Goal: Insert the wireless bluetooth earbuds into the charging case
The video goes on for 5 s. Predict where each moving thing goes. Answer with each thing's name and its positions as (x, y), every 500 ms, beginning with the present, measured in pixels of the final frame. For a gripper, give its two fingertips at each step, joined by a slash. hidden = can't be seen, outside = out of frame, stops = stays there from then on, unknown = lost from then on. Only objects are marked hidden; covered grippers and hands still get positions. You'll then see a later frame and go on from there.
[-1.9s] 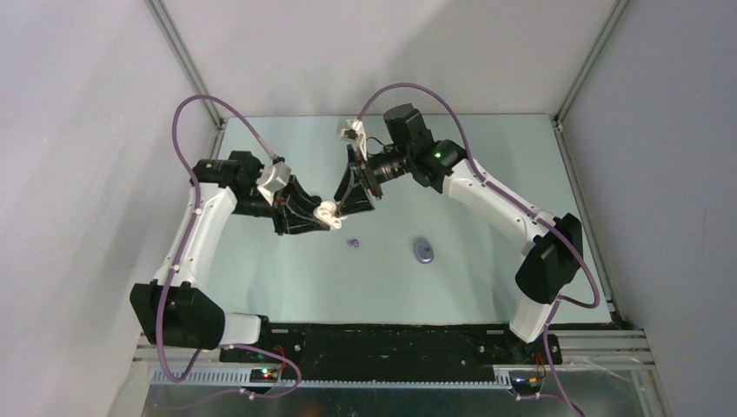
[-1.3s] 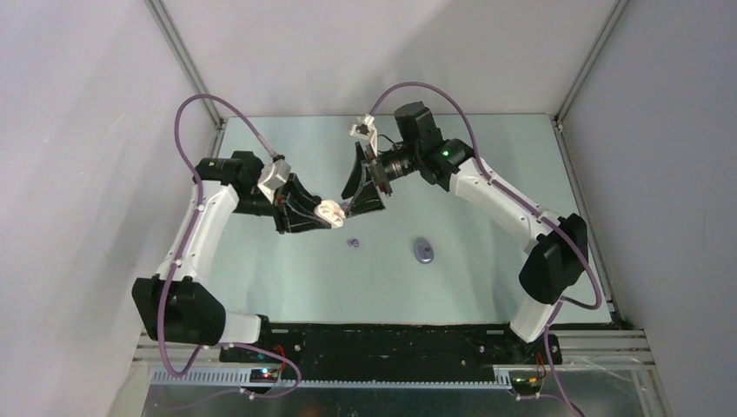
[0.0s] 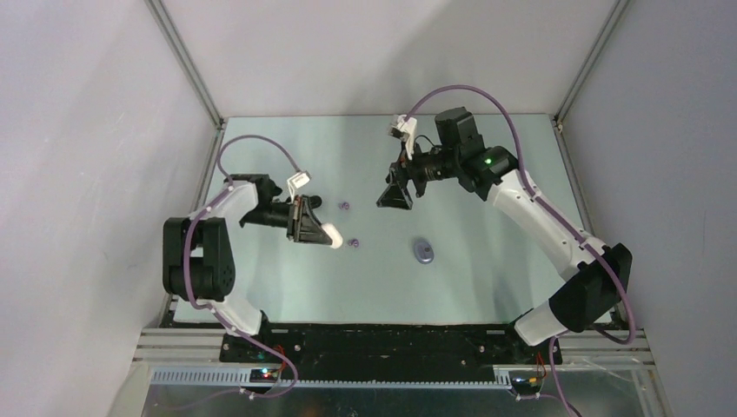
white charging case: (332, 235) (322, 227) (313, 218) stops
purple charging case: (424, 250) (424, 250) (424, 250) (424, 250) (424, 250) (424, 250) (412, 251) (403, 252) stops
robot's left gripper: (333, 239)/(332, 241) (317, 229)/(321, 228) (285, 224)/(305, 209) (272, 145)/(297, 151) (309, 168)/(333, 182) (302, 180)/(315, 172) (284, 174)/(300, 164) (280, 177)/(297, 167) (279, 175)/(294, 166) (209, 48)/(227, 33) outside
robot's right gripper: (377, 203)/(385, 181) (378, 204)/(387, 183) (378, 204)/(388, 183) (398, 210)/(415, 190) (446, 242)/(447, 216) (441, 251)/(428, 227) (419, 255)/(405, 234) (408, 264)/(396, 249) (410, 265)/(400, 246) (416, 259)/(410, 244) (418, 260)/(412, 246)

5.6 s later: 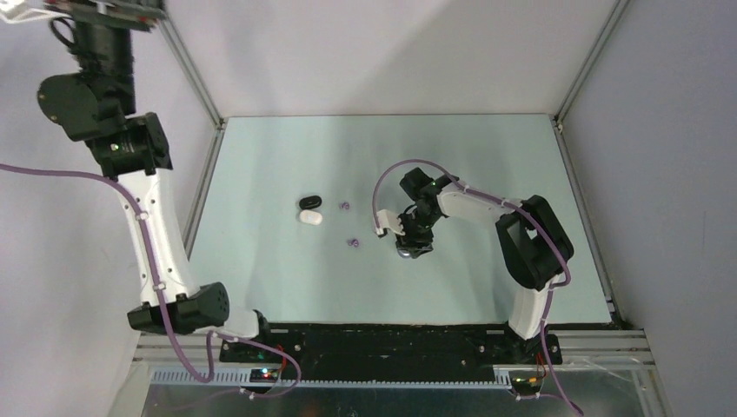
purple charging case: (405, 247) (393, 209) (375, 177) (359, 172) (358, 174) (357, 186) (355, 199) (356, 195) (357, 192) (358, 189) (359, 185)
robot's left gripper: outside (318, 155)/(341, 154) (341, 171)/(356, 176) (356, 173)/(363, 176) (359, 170)/(361, 171) (350, 191)/(351, 197) (350, 199)/(351, 206) (354, 194)/(355, 201) (355, 183)/(358, 195) stops
robot's right gripper: (413, 256)/(408, 241) (398, 217)/(397, 199) (376, 186)/(379, 167) (360, 181)/(364, 162) (359, 184)/(364, 158) (376, 173)/(378, 148) (363, 201)/(360, 183) (361, 197)/(359, 187) (362, 191)/(361, 184) stops

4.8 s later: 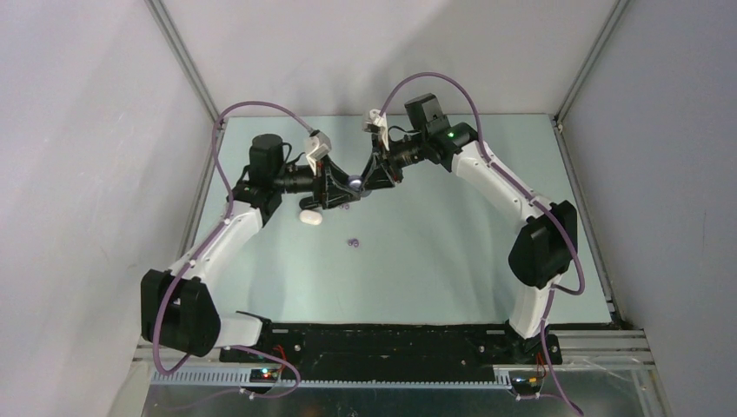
purple charging case: (358, 187) (360, 184) (358, 179) (351, 173) (342, 163) (325, 146) (311, 149) (300, 153) (295, 153) stops
robot's left gripper: (357, 183)/(360, 196) (360, 185)/(361, 191) (361, 179)/(362, 186) (362, 182)/(363, 189) (341, 167)/(343, 174) (329, 151)/(332, 158) (308, 150)/(312, 155) (298, 160)/(302, 164) stops
robot's right gripper: (360, 188)/(360, 182) (361, 187)/(361, 180) (366, 177)/(367, 170) (378, 160)/(380, 152) (400, 150)/(406, 139) (404, 179)/(412, 164) (384, 196)/(387, 180) (366, 218)/(365, 212) (350, 230)/(351, 227) (355, 236)/(356, 233) (355, 236)/(357, 234)

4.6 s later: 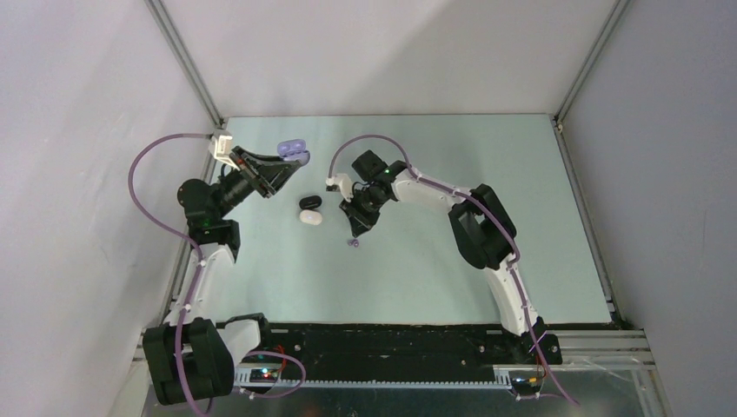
purple charging case: (294, 152) (293, 152) (294, 152) (294, 153) (295, 155) (306, 166) (326, 181) (334, 188) hidden hidden hidden
purple earbud: (354, 243) (354, 243) (354, 244) (353, 247) (355, 239) (363, 214) hidden hidden hidden hidden hidden
robot's left gripper: (294, 158)/(298, 161) (294, 158)/(298, 161) (294, 158)/(298, 161) (294, 159)/(298, 161) (294, 159)/(298, 161) (306, 172)/(309, 176) (326, 186)/(327, 193) (333, 189)/(334, 196) stops
robot's right gripper: (355, 235)/(356, 233) (355, 238)/(356, 236) (352, 242)/(353, 240) (353, 244)/(353, 244) (351, 235)/(351, 235) (363, 199)/(363, 199) (353, 169)/(353, 169) (336, 174)/(336, 174) stops

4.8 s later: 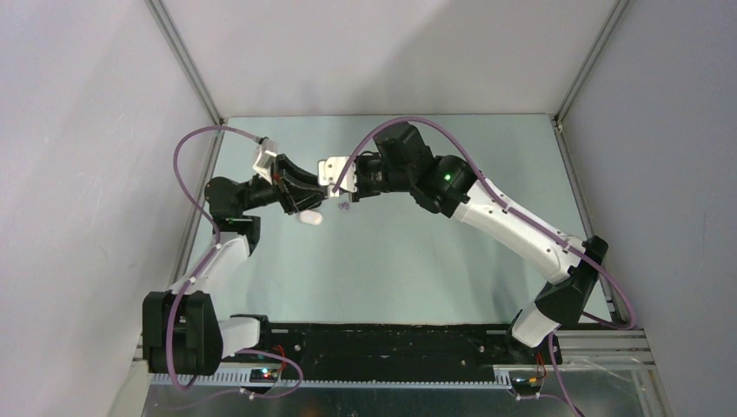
purple charging case: hidden hidden hidden hidden (323, 174) (308, 175) (295, 176) (293, 176) stops
purple earbud: hidden hidden hidden hidden (330, 179) (315, 179) (300, 180) (299, 180) stops
robot's left gripper: (332, 184)/(333, 191) (332, 183)/(333, 190) (332, 182)/(333, 189) (332, 182)/(333, 189) (322, 178)/(326, 185) (302, 180)/(306, 185) (293, 181)/(298, 185) (292, 181)/(297, 185) stops
robot's right gripper: (339, 177)/(339, 177) (339, 177)/(339, 177) (338, 183)/(338, 177) (335, 175)/(338, 151) (375, 151)/(379, 144) (366, 203)/(367, 194) (348, 215)/(346, 203) (348, 212)/(346, 202) (335, 194)/(336, 185) (330, 198)/(332, 190) (332, 202)/(332, 198)

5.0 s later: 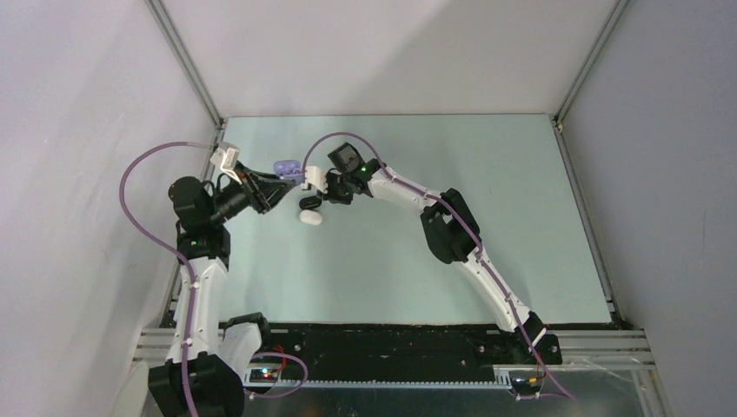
robot's right gripper: (333, 202)/(333, 199) (346, 234)/(345, 231) (349, 183)/(353, 178) (348, 197)/(356, 194) (348, 196)/(355, 193) (344, 200)/(350, 196) (343, 199)/(345, 198) (348, 201)/(348, 201) (361, 208)/(361, 207) (353, 203)/(356, 202) (351, 208)/(354, 207)

